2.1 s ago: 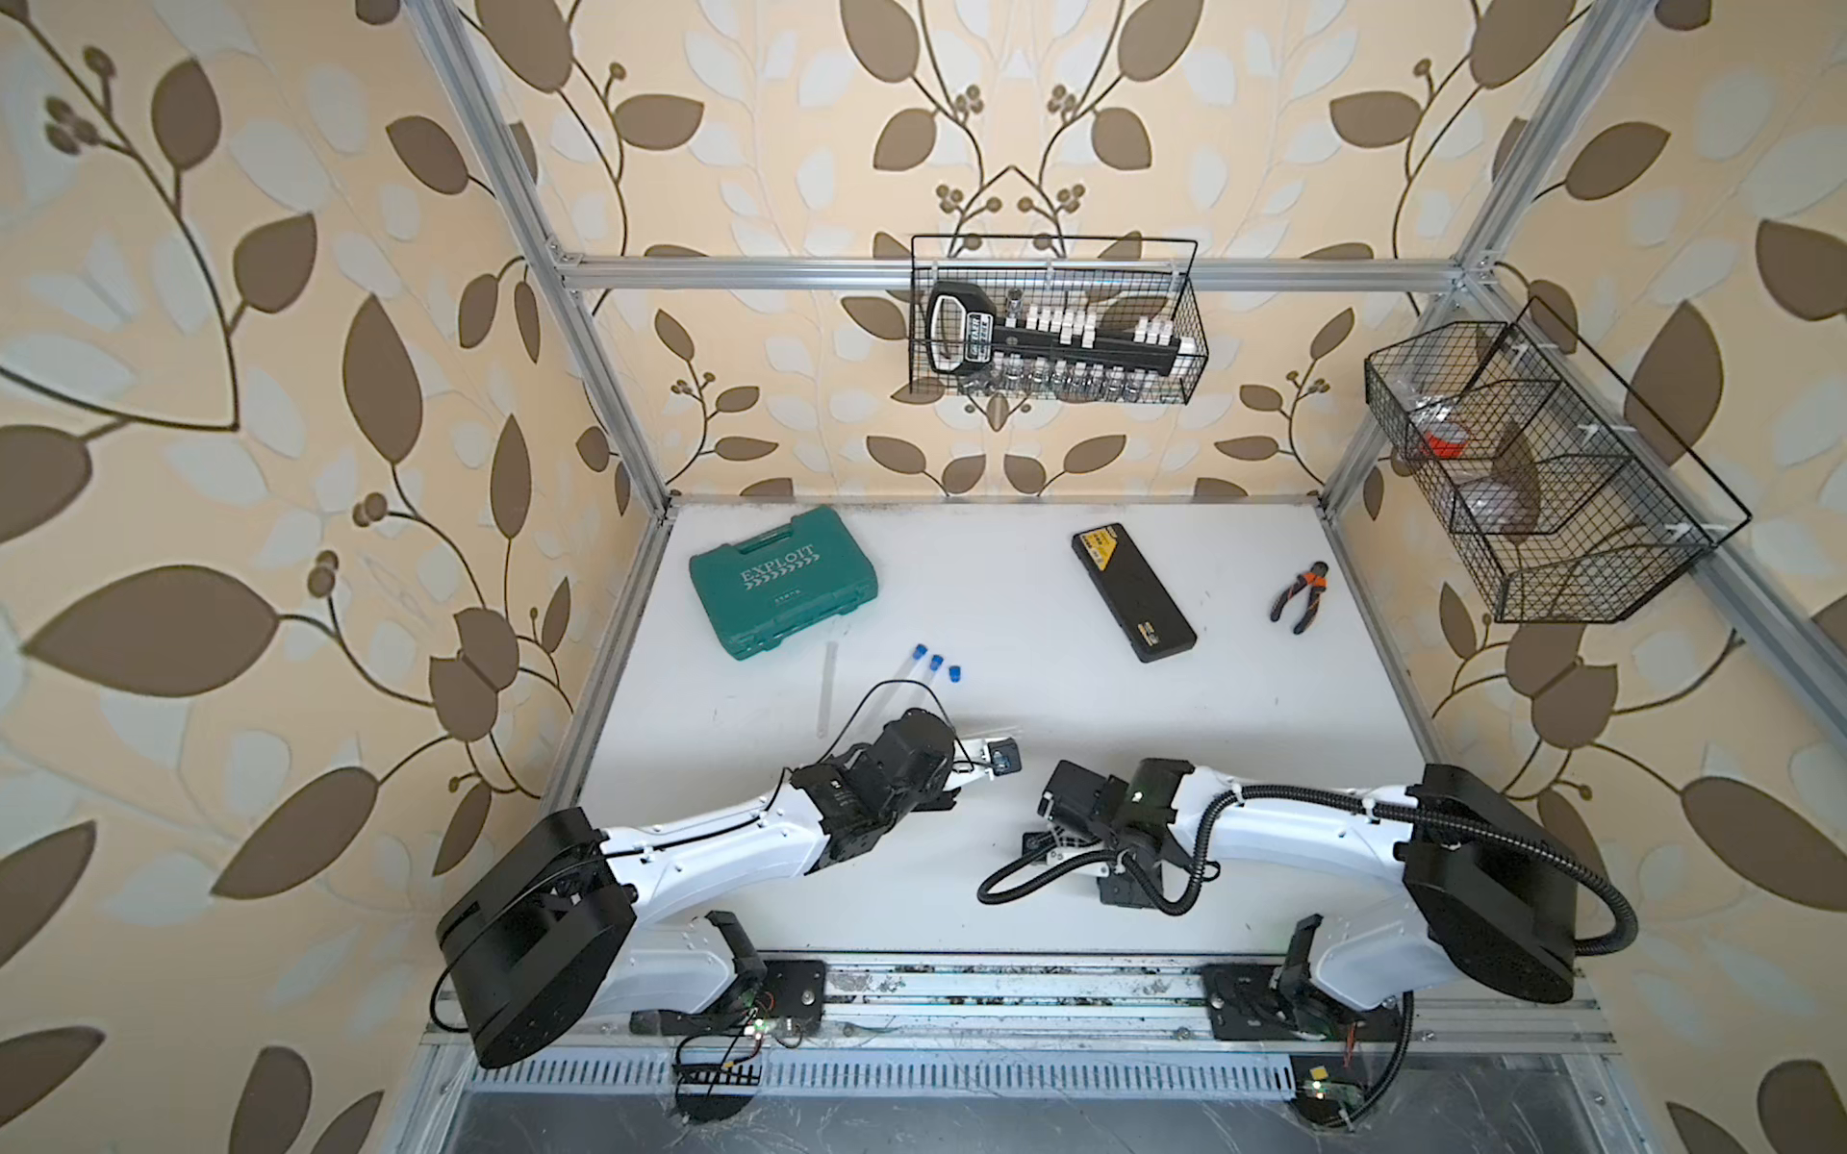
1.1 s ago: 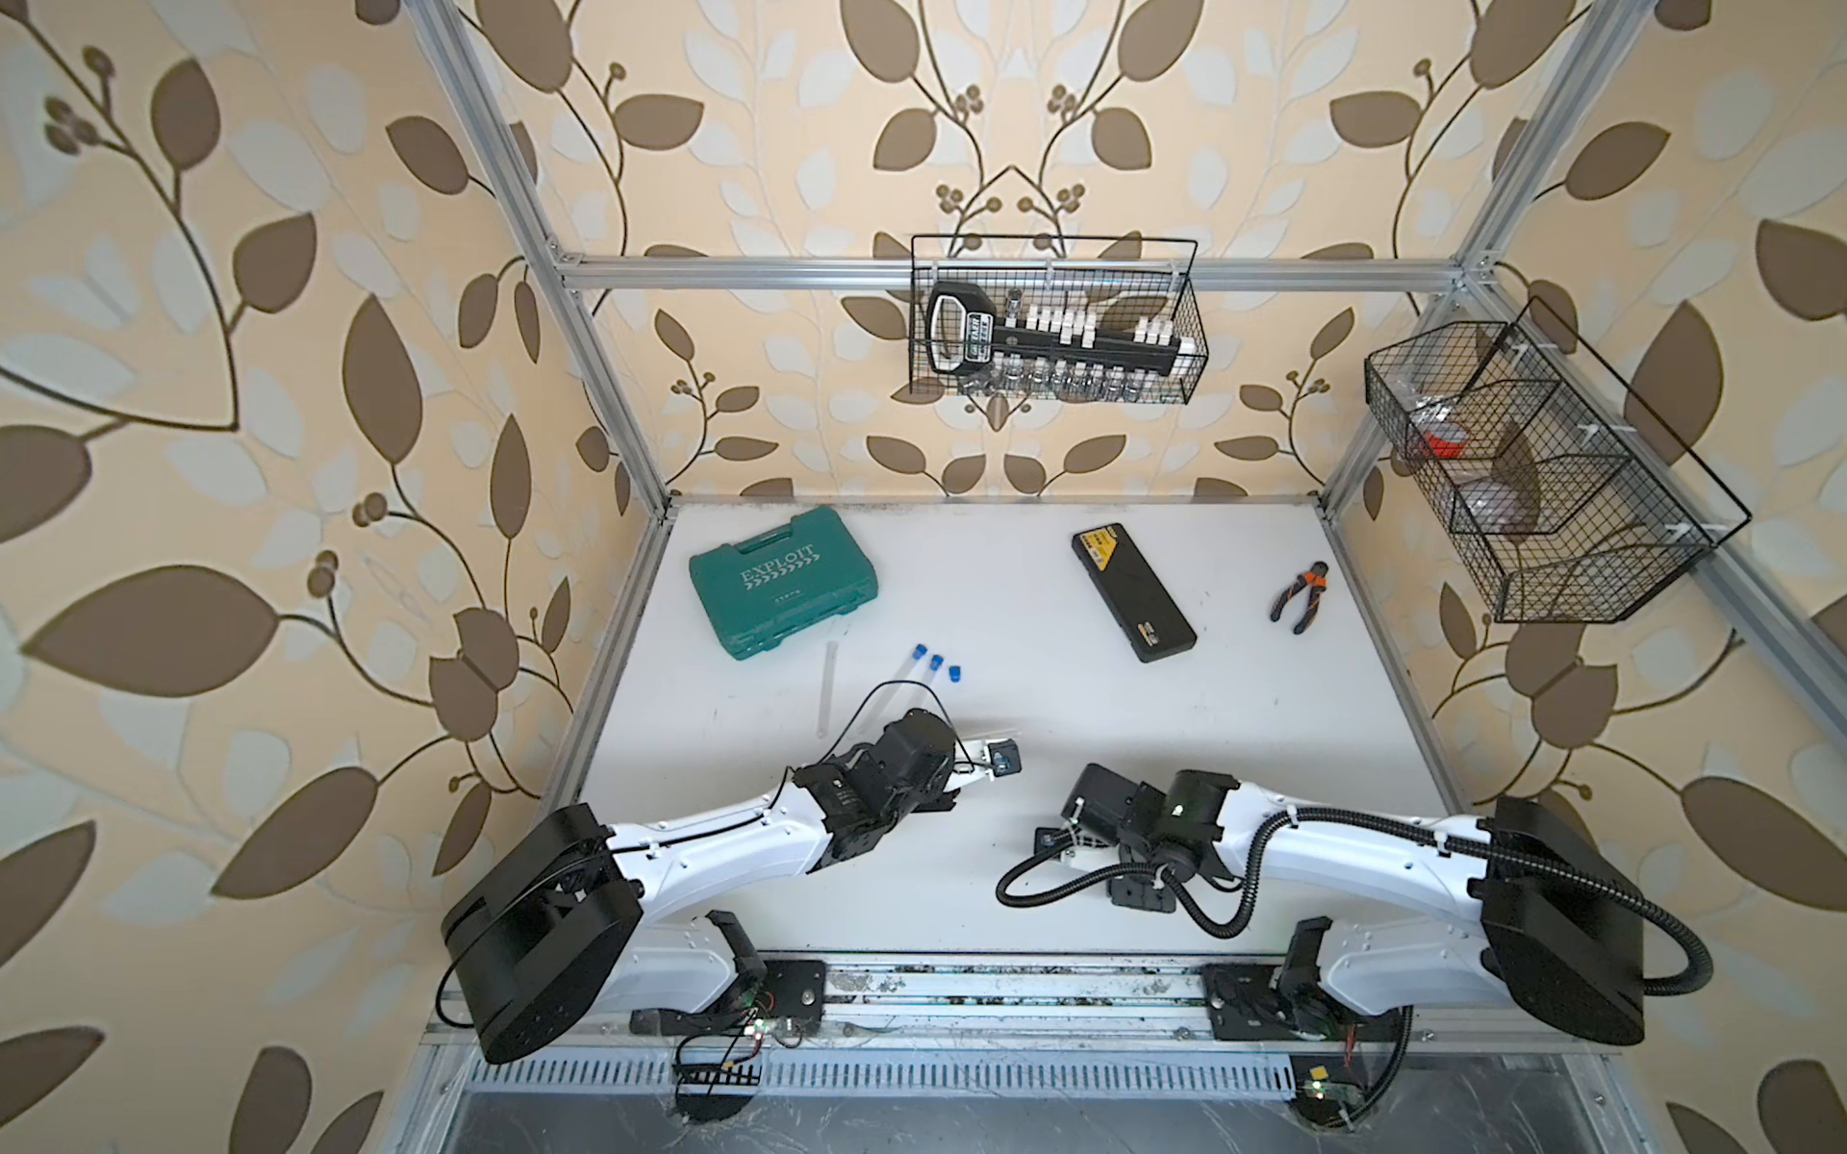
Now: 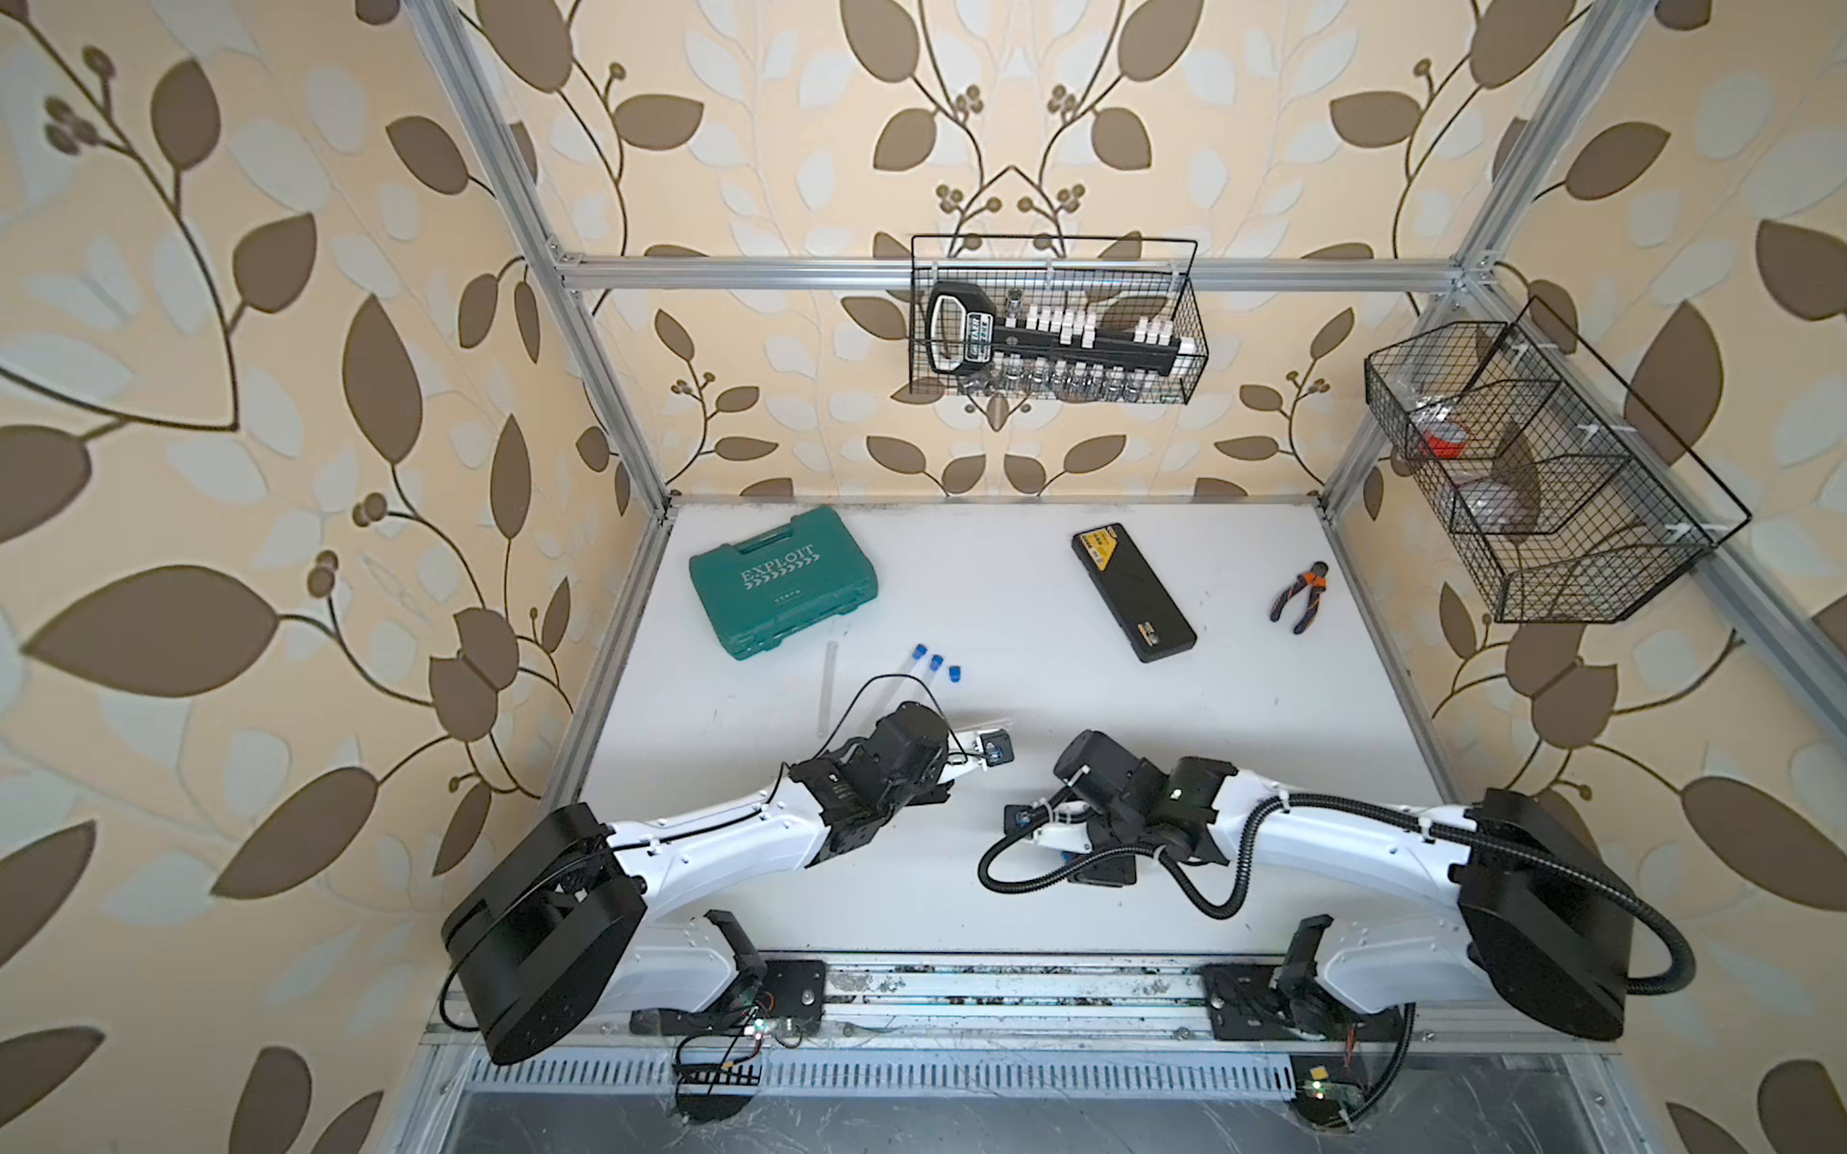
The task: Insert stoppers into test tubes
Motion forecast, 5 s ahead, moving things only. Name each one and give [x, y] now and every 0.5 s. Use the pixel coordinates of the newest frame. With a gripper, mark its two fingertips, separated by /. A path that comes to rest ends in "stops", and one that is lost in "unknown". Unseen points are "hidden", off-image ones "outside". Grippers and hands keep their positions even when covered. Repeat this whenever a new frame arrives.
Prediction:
clear test tube: [950, 736] [952, 736] [952, 739] [952, 739] [952, 739] [952, 739] [952, 739] [952, 739] [947, 739] [964, 761] [982, 783]
robot's left gripper: [941, 728]/[942, 735] [941, 731]/[942, 738] [940, 734]/[942, 741] [940, 735]/[942, 742] [940, 737]/[942, 743] [940, 737]/[942, 744] [940, 737]/[942, 744] [940, 737]/[942, 744] [939, 735]/[941, 742] [963, 768]/[962, 775] [971, 768]/[970, 774]
robot's right gripper: [1067, 871]/[1065, 822] [1080, 857]/[1080, 829] [1064, 865]/[1062, 853] [1055, 876]/[1046, 836] [1074, 858]/[1072, 843] [1061, 876]/[1058, 867] [1055, 871]/[1052, 864] [1057, 865]/[1053, 852] [1066, 842]/[1065, 836] [1071, 821]/[1071, 815] [1056, 820]/[1056, 815]

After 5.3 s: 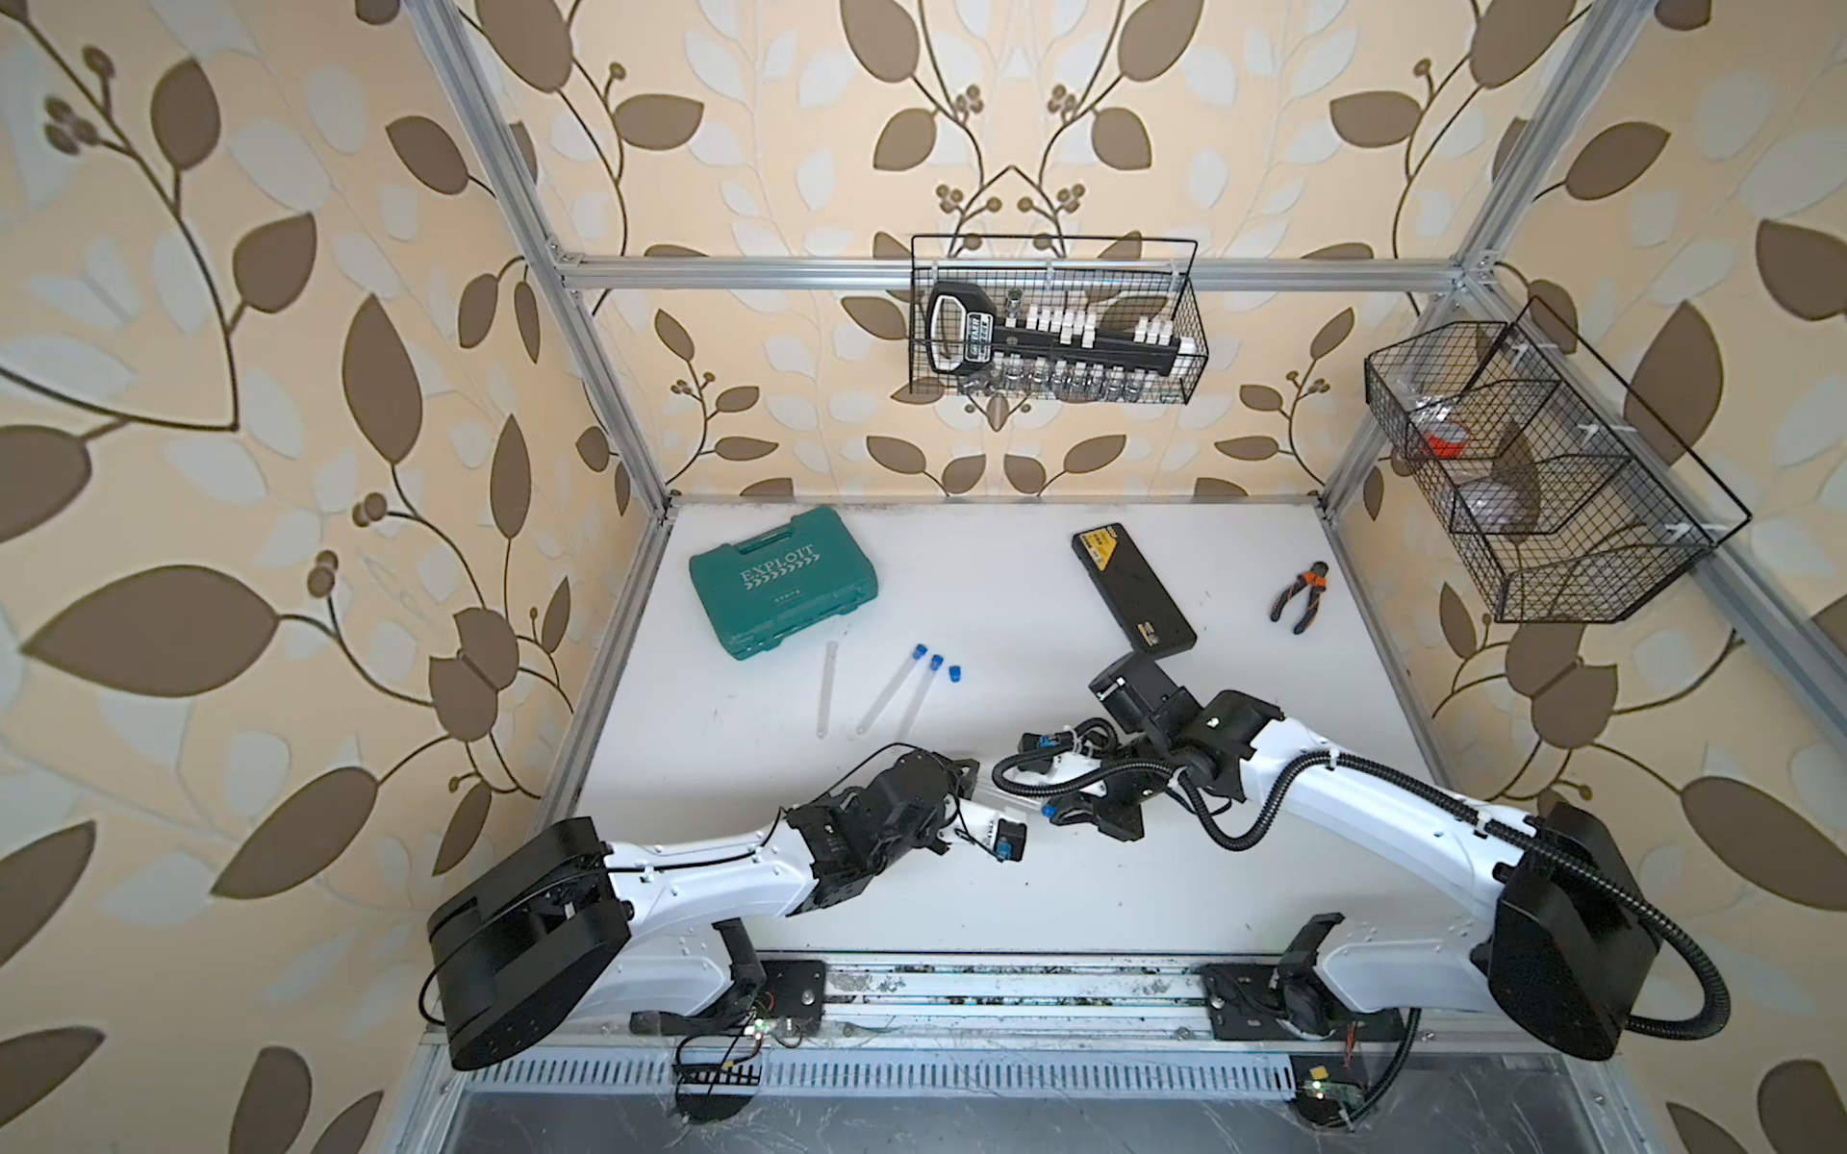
clear test tube: [993, 796] [993, 796] [991, 787] [988, 780] [982, 781] [976, 786] [996, 819] [1006, 800] [986, 718] [981, 688] [991, 699]
blue stopper: [1050, 811] [1050, 811] [1047, 803] [1042, 797] [1039, 793] hidden [1048, 851] [1055, 807] [1018, 694] [1002, 648] [1009, 656]
robot's left gripper: [973, 767]/[972, 773] [974, 766]/[972, 773] [974, 767]/[973, 773] [967, 760]/[966, 766] [961, 760]/[960, 766] [960, 766]/[959, 772] [958, 772]/[957, 778] [998, 797]/[998, 804] [982, 705]/[987, 711] [1000, 692]/[1005, 699] [1006, 699]/[1011, 705]
robot's right gripper: [1053, 819]/[1053, 814] [1054, 818]/[1054, 813] [1051, 813]/[1051, 808] [1041, 804]/[1042, 800] [1033, 803]/[1034, 799] [1025, 807]/[1026, 804] [1021, 810]/[1023, 805] [1008, 675]/[1019, 643] [1094, 624]/[1108, 635] [1044, 634]/[1047, 663] [1017, 646]/[1021, 670]

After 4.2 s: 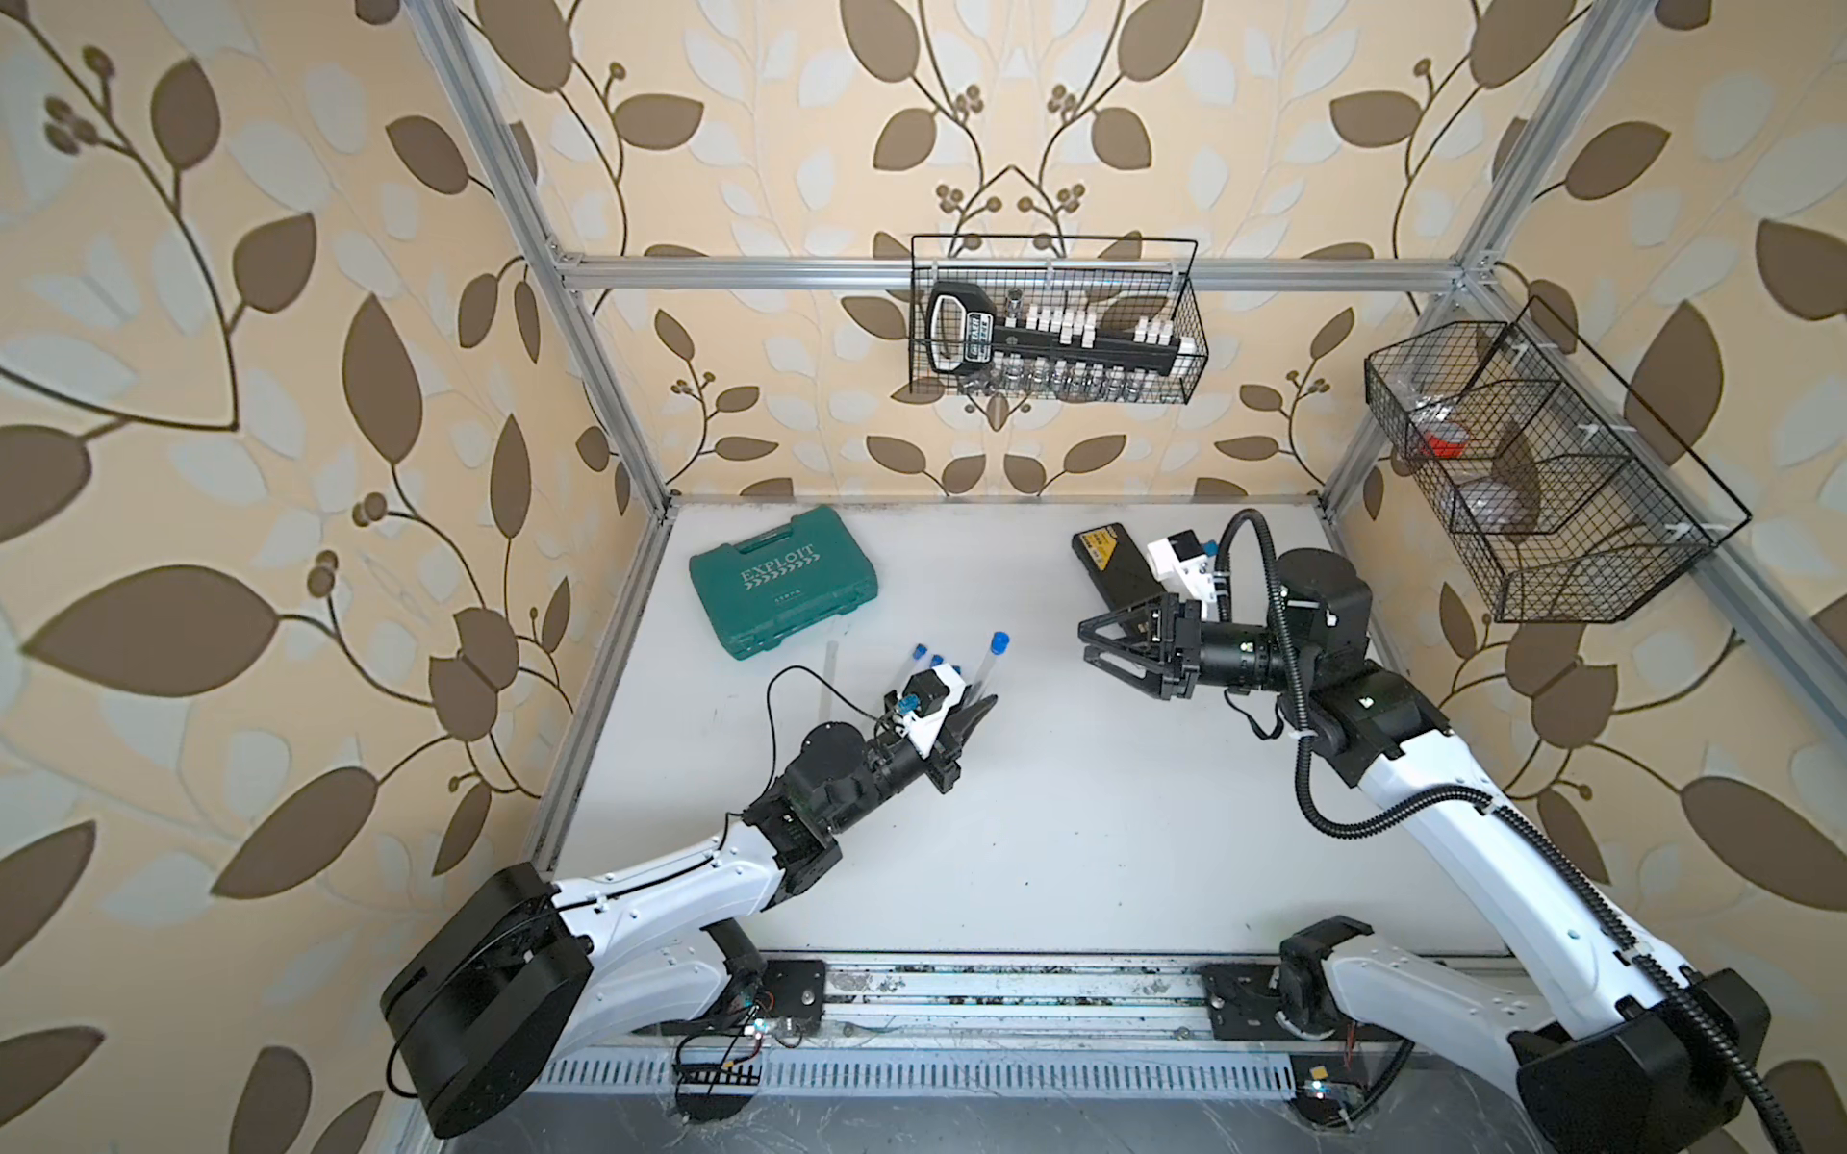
clear test tube: [975, 681] [985, 692] [993, 702] [993, 704] stops
blue stopper: [998, 643] [1005, 651] [1011, 658] [1013, 661] [1016, 665] [1017, 664] [1019, 662] [1020, 664] [1022, 666] stops
robot's left gripper: [985, 688]/[990, 694] [1005, 697]/[1009, 703] [1008, 699]/[1013, 706] [1013, 702]/[1017, 709] stops
robot's right gripper: [1081, 630]/[1086, 653] [1027, 642]/[1031, 669] [1017, 645]/[1020, 668] [1016, 646]/[1019, 666] [1016, 651]/[1019, 670] [1015, 655]/[1019, 674] [1017, 651]/[1020, 668] [1019, 654]/[1020, 668] [1020, 663]/[1020, 675] stops

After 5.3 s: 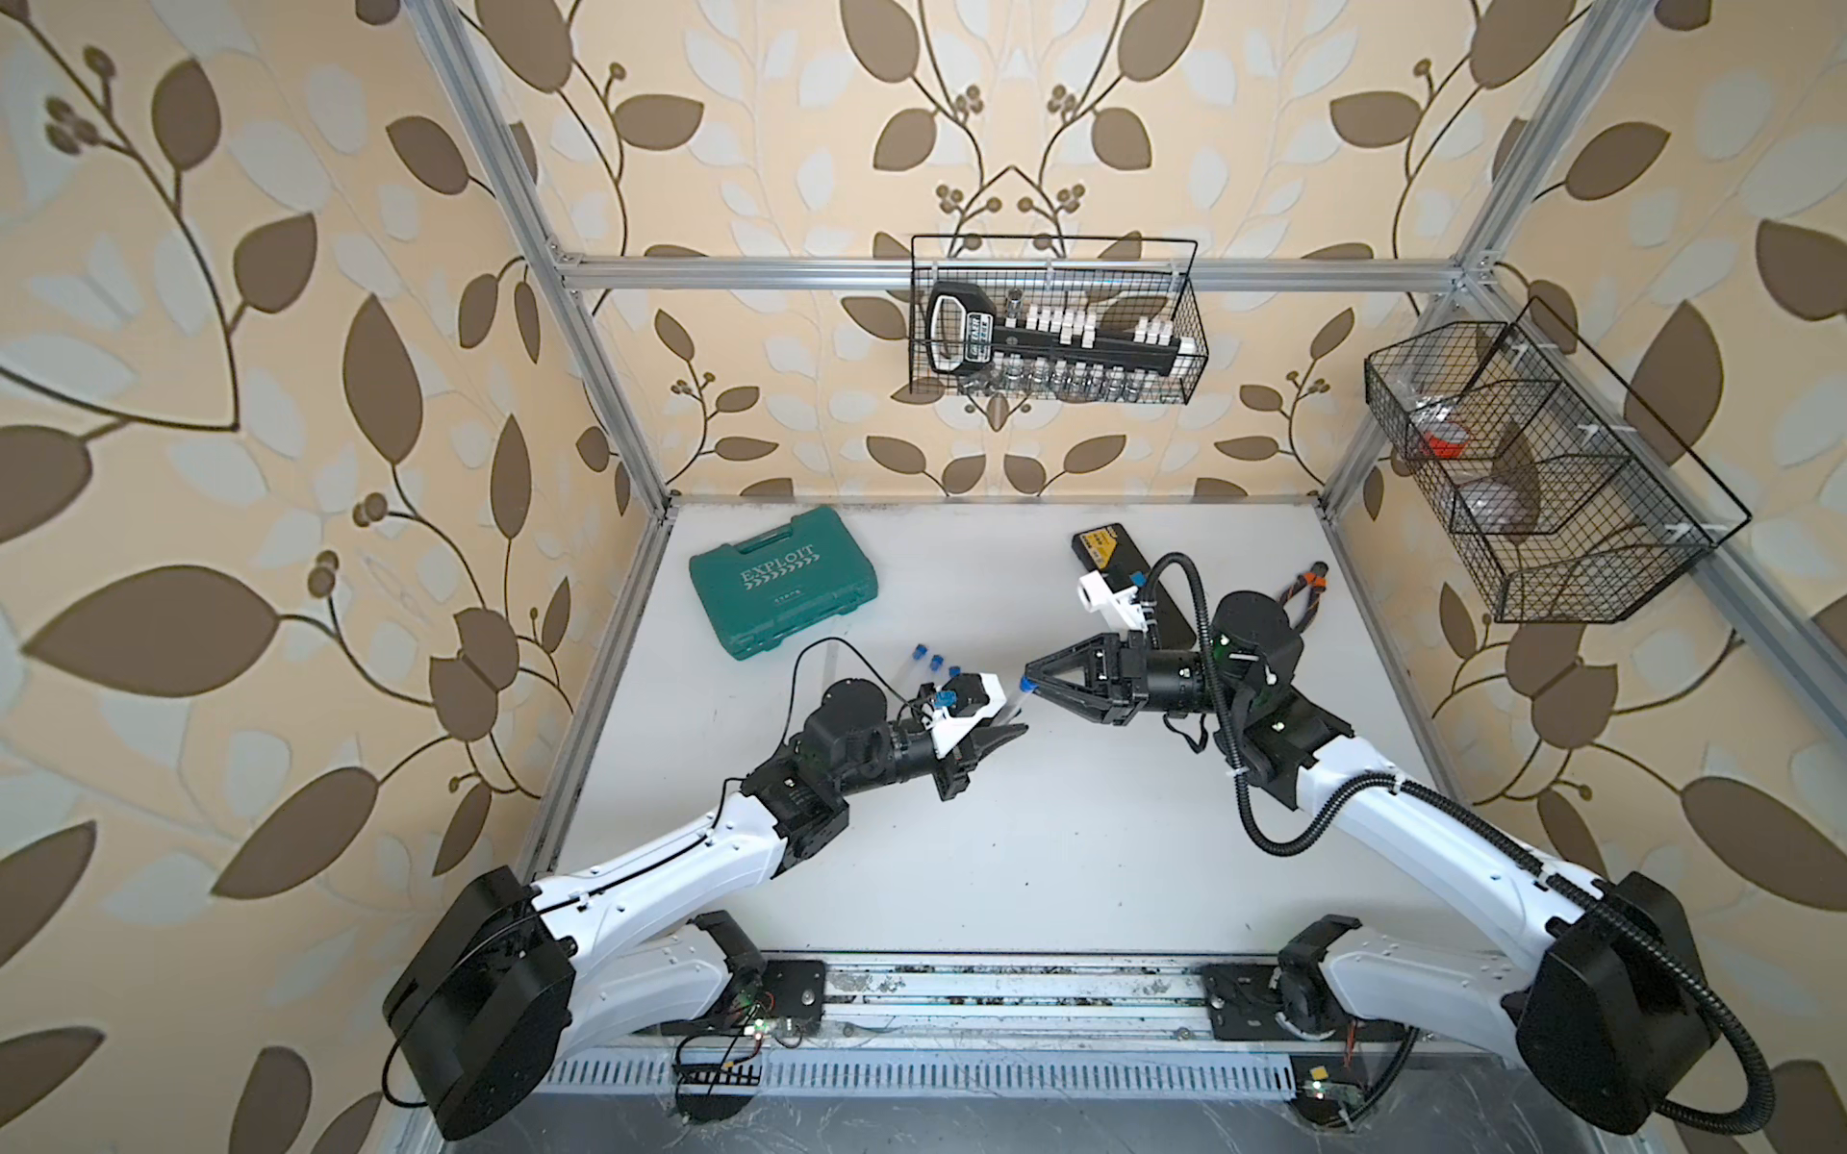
clear test tube: [998, 718] [1001, 661] [989, 696] [980, 723] stops
blue stopper: [1027, 684] [1030, 620] [1021, 656] [1013, 684] hidden hidden hidden hidden [1005, 672] stops
robot's left gripper: [1023, 713]/[1026, 721] [1013, 677]/[1018, 684] [981, 736]/[986, 740] [970, 750]/[976, 754] [978, 727]/[984, 729] [979, 728]/[985, 731] [972, 724]/[985, 730] [971, 713]/[998, 723] [869, 621]/[905, 625] [803, 658]/[840, 658] [816, 684]/[840, 685]
robot's right gripper: [1025, 678]/[1024, 688] [1097, 607]/[1091, 629] [1128, 638]/[1161, 658] [1130, 653]/[1166, 671] [1124, 678]/[1158, 698] [1125, 681]/[1157, 701] [1126, 681]/[1156, 701] stops

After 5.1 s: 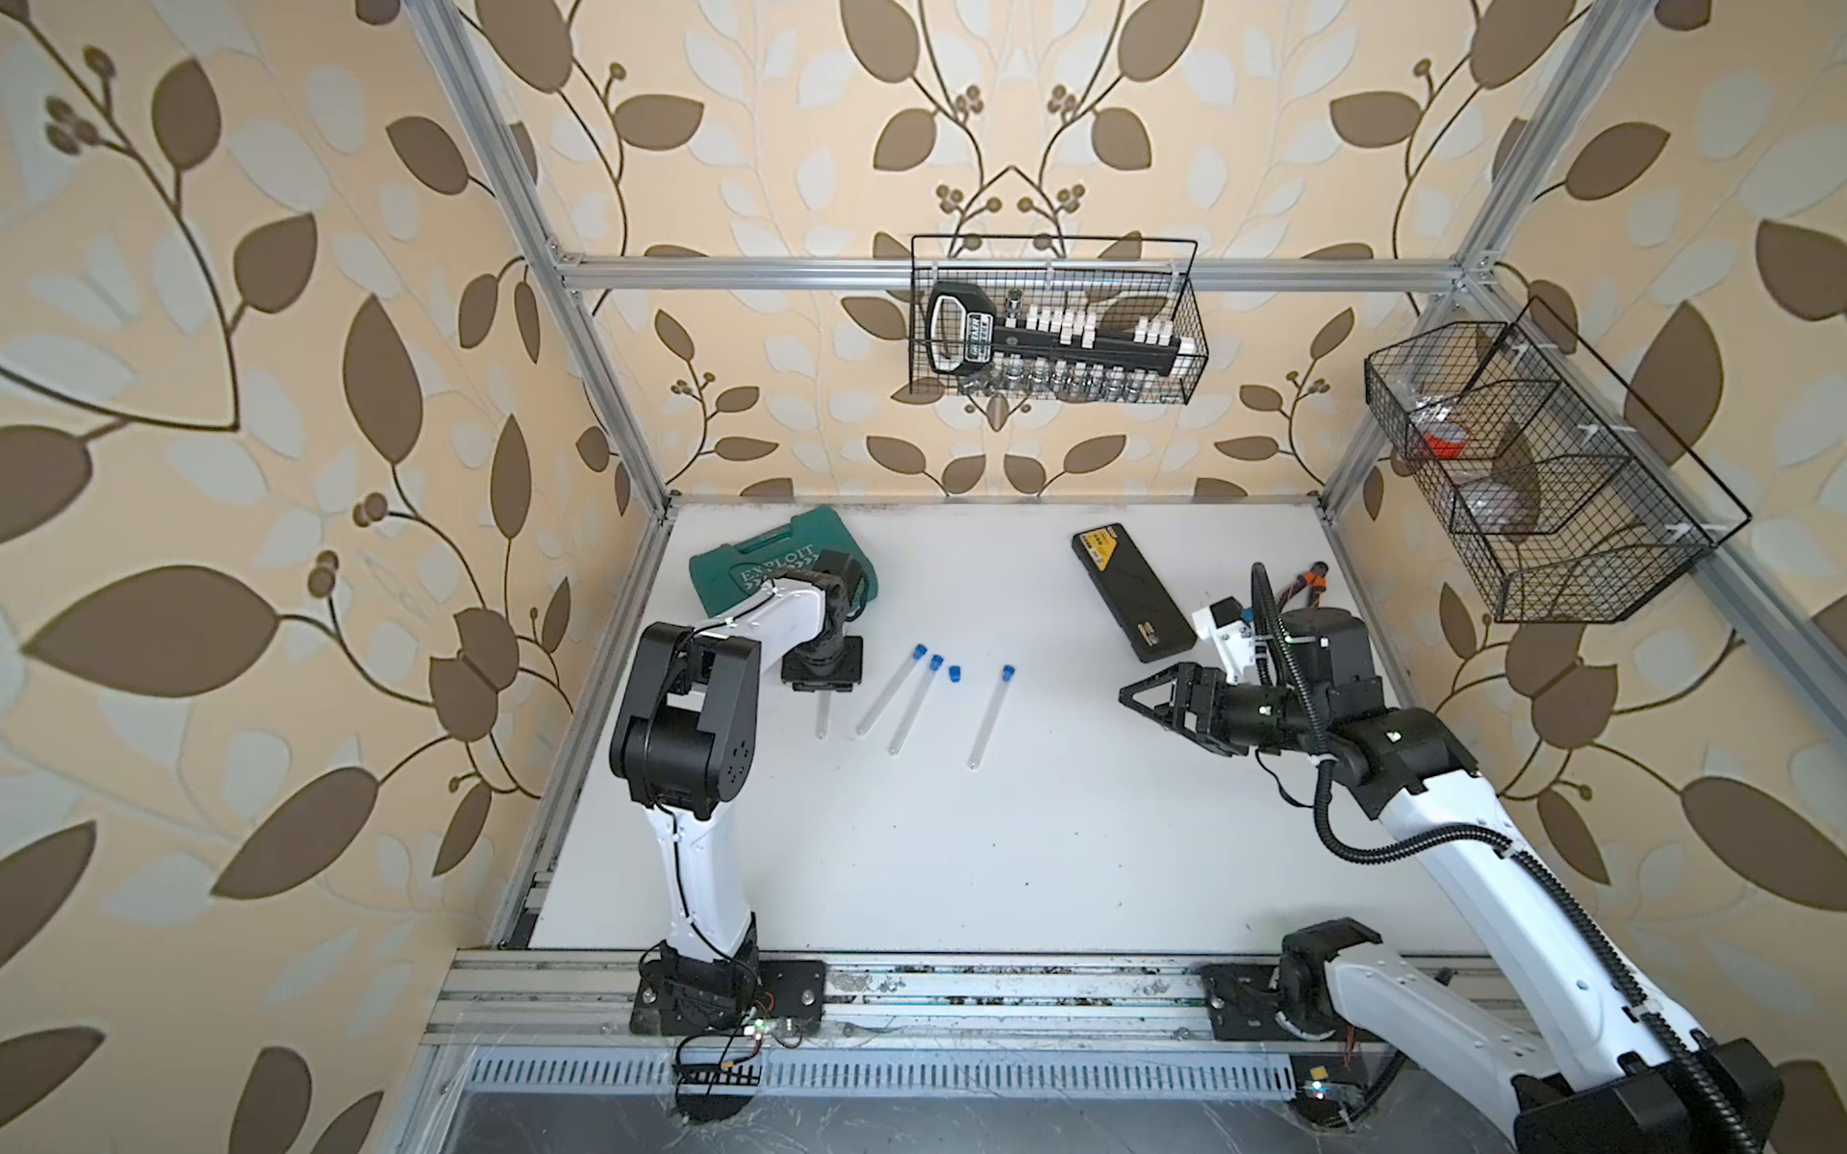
clear test tube: [825, 690] [825, 690] [825, 690] [885, 665] [944, 651] [981, 671] [988, 680] [985, 684] [980, 695] [967, 721] [964, 718]
robot's left gripper: [817, 687]/[839, 688] [824, 690]/[833, 691] [825, 689]/[831, 689] [833, 656]/[838, 656] [945, 668]/[949, 672] [986, 696]/[989, 701] [987, 698]/[989, 704] [985, 703]/[987, 709] [978, 689]/[988, 718] [960, 713]/[969, 742] [965, 715]/[967, 723]
robot's right gripper: [1122, 695]/[1152, 712] [1122, 696]/[1152, 713] [1121, 698]/[1151, 715] [1121, 700]/[1151, 717] [1079, 680]/[1109, 694] [1019, 667]/[1046, 681] [1011, 672]/[1027, 680] [1009, 681]/[1020, 686] stops

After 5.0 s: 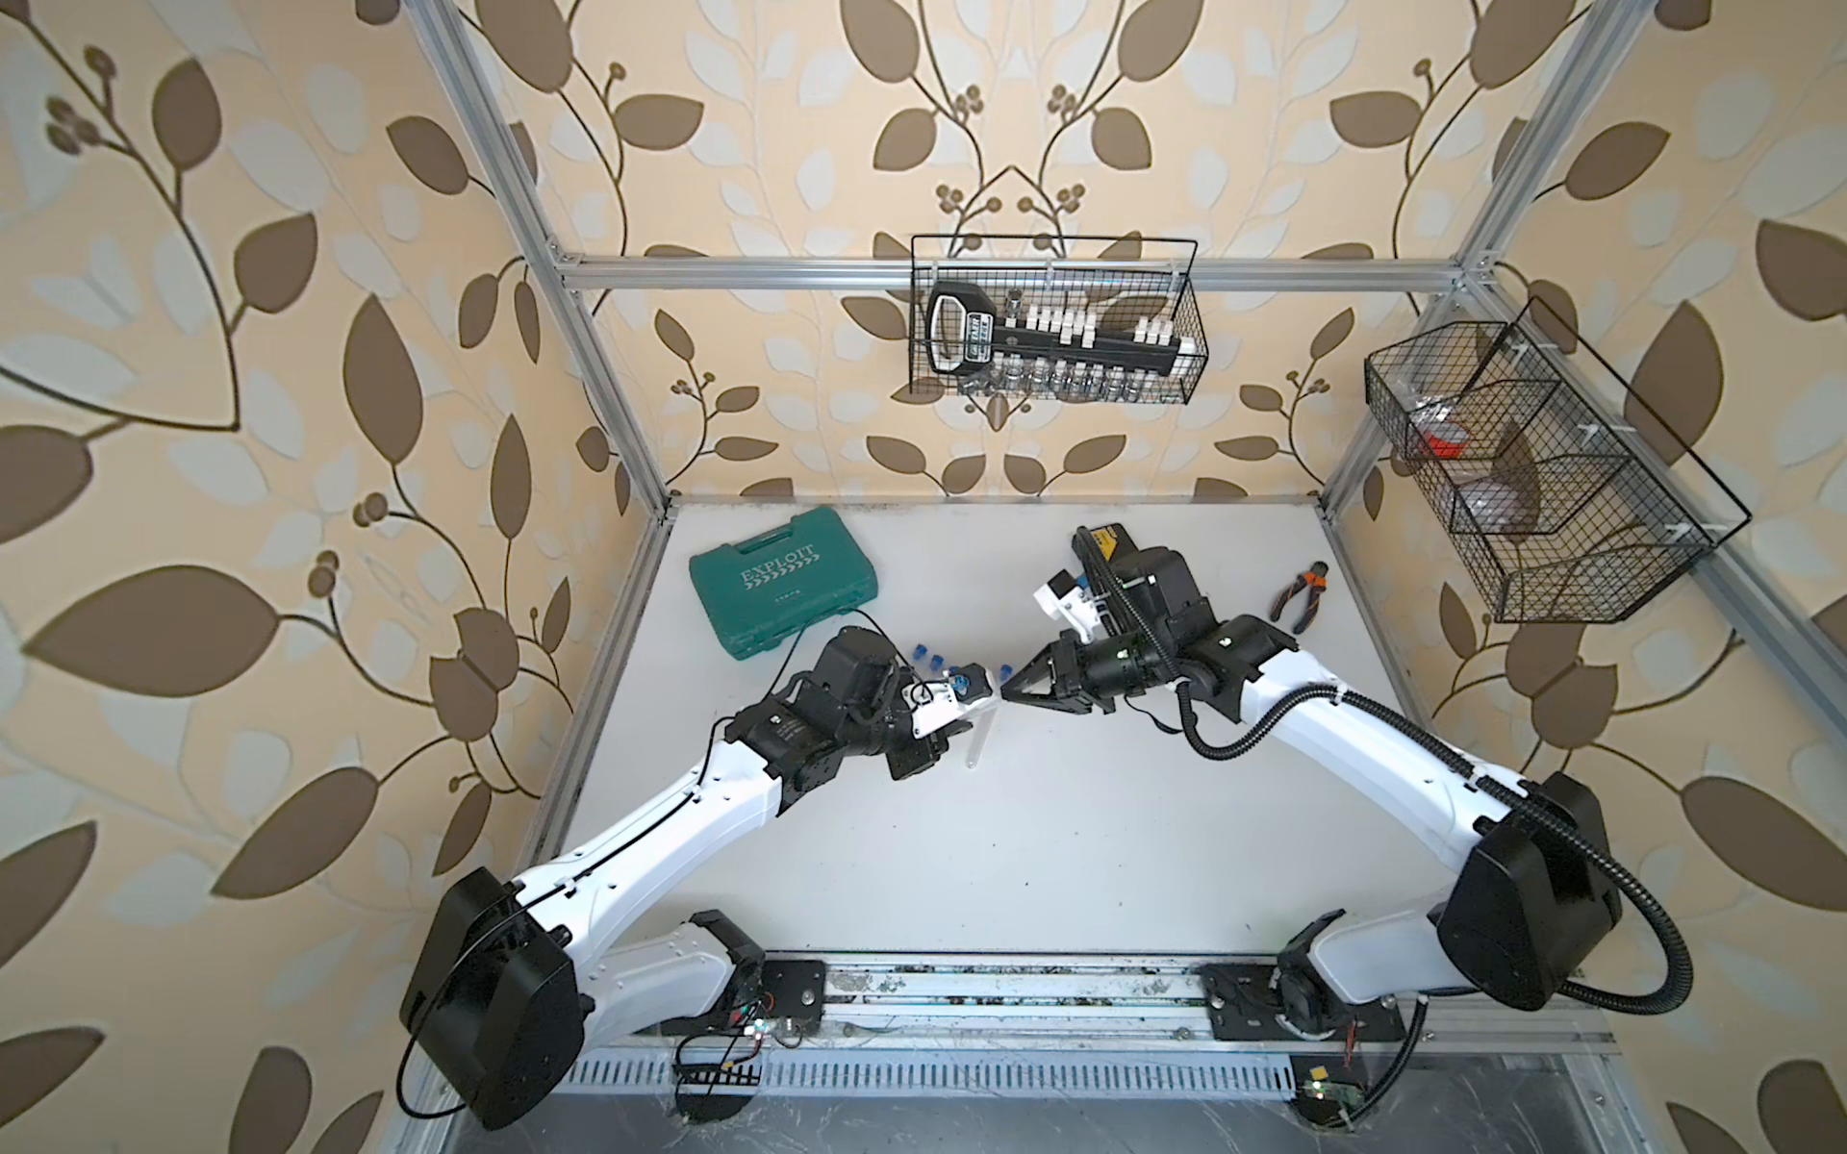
clear test tube: [964, 718] [941, 666] [840, 626] stops
robot's left gripper: [965, 715]/[967, 723] [926, 684]/[931, 689] [843, 653]/[849, 653] stops
robot's right gripper: [1004, 692]/[1008, 694] [1021, 640]/[1040, 639] [985, 687]/[997, 652] [959, 687]/[961, 649] [957, 690]/[959, 656] [957, 684]/[958, 662] [955, 683]/[955, 663] [955, 682]/[955, 666] [955, 681]/[955, 667] [982, 662]/[985, 649] [1057, 738]/[1070, 732]

